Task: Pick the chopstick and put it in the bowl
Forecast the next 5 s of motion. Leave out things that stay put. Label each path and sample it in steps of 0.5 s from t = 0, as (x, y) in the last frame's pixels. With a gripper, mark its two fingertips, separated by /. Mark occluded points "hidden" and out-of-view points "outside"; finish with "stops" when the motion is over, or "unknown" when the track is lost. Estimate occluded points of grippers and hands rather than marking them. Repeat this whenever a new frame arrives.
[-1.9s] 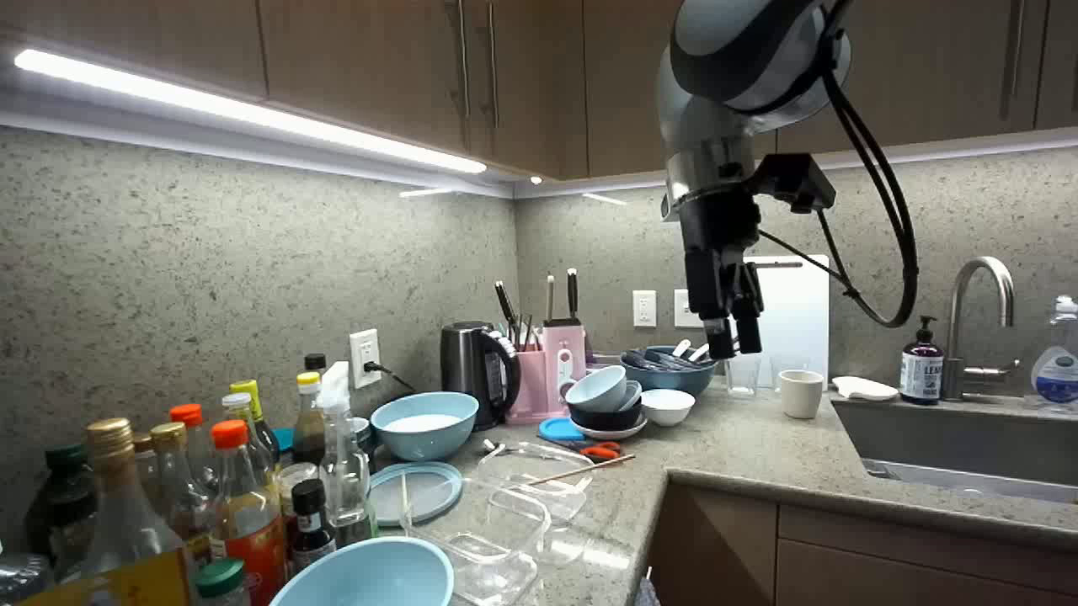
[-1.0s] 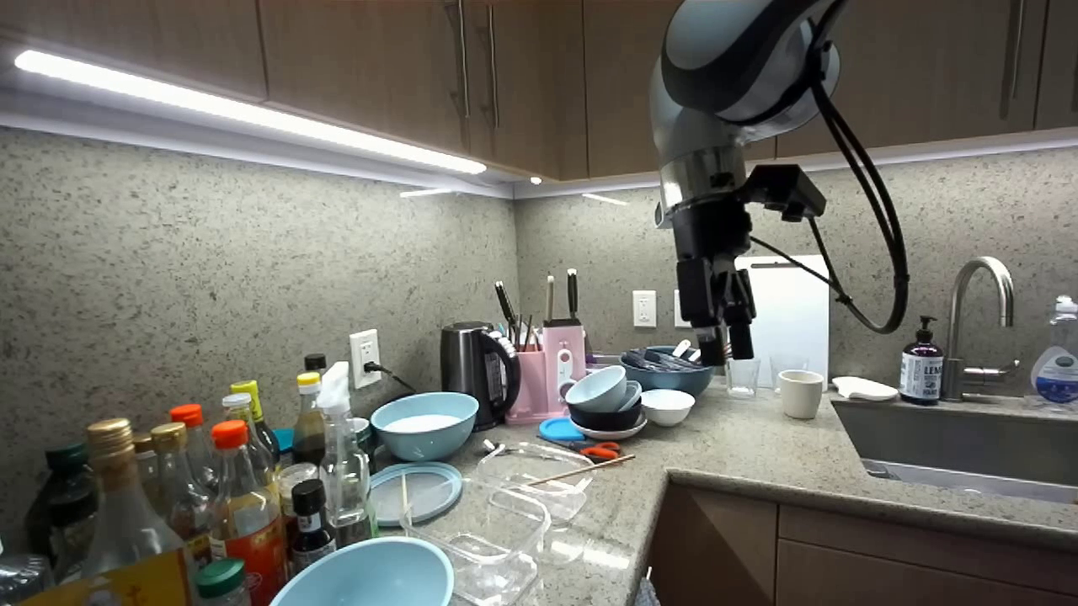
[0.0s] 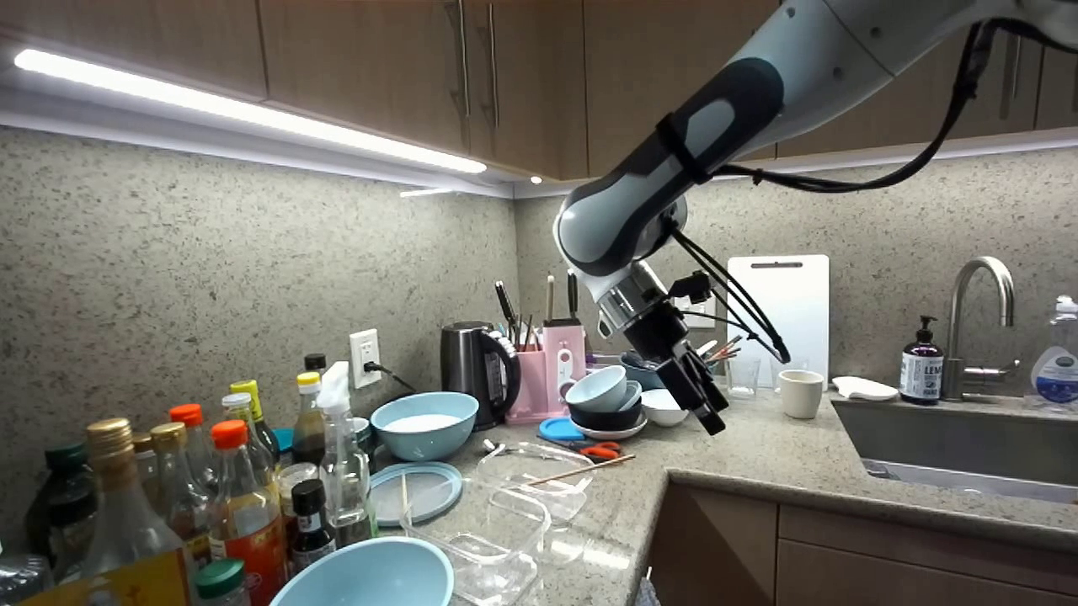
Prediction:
gripper: (724, 409)/(719, 431) (721, 408)/(723, 429) (659, 454)/(655, 479) (607, 484)/(601, 516) (598, 441)/(589, 476) (630, 433)/(626, 463) (642, 448)/(650, 469) (630, 448)/(643, 462) (632, 446)/(637, 451) (615, 447)/(625, 457) (611, 451)/(628, 467)

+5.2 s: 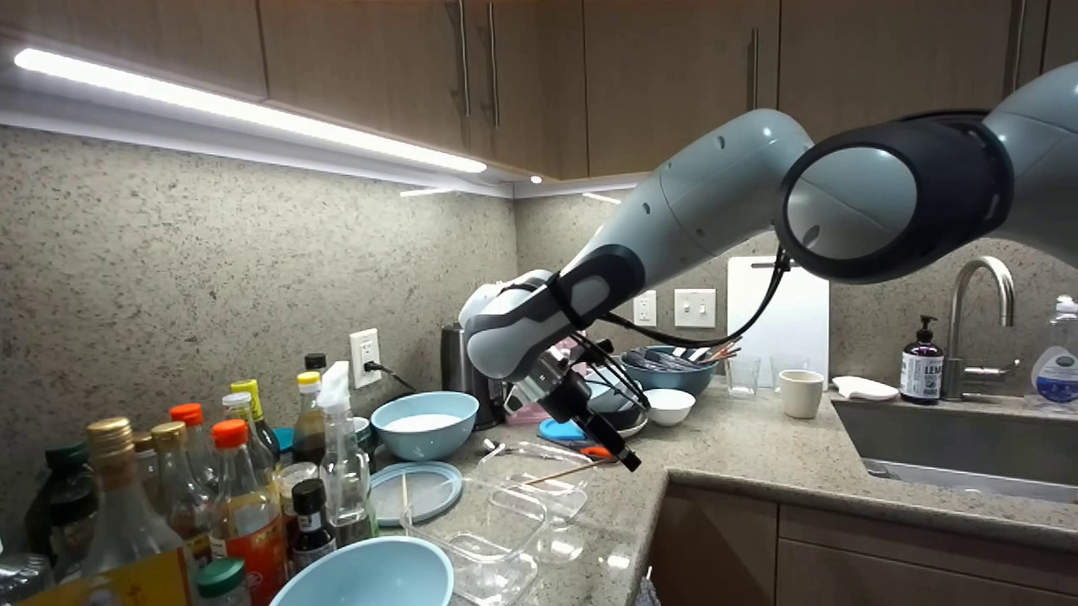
wooden chopstick: (569, 471) (566, 474) (562, 476) (551, 471) (524, 443) (503, 423) (486, 463) (465, 515) (450, 561) (447, 590) (448, 599)
clear plastic container: (531, 480) (523, 485) (515, 491) stops
gripper: (619, 451)/(636, 466) (635, 462)/(645, 471) (642, 468)/(645, 471) (636, 459)/(638, 461) (619, 428)/(619, 430) (604, 416)/(603, 419) (594, 435)/(592, 439) (582, 476)/(579, 480) (571, 535)/(569, 541) (563, 540)/(559, 553) (559, 519)/(543, 566)

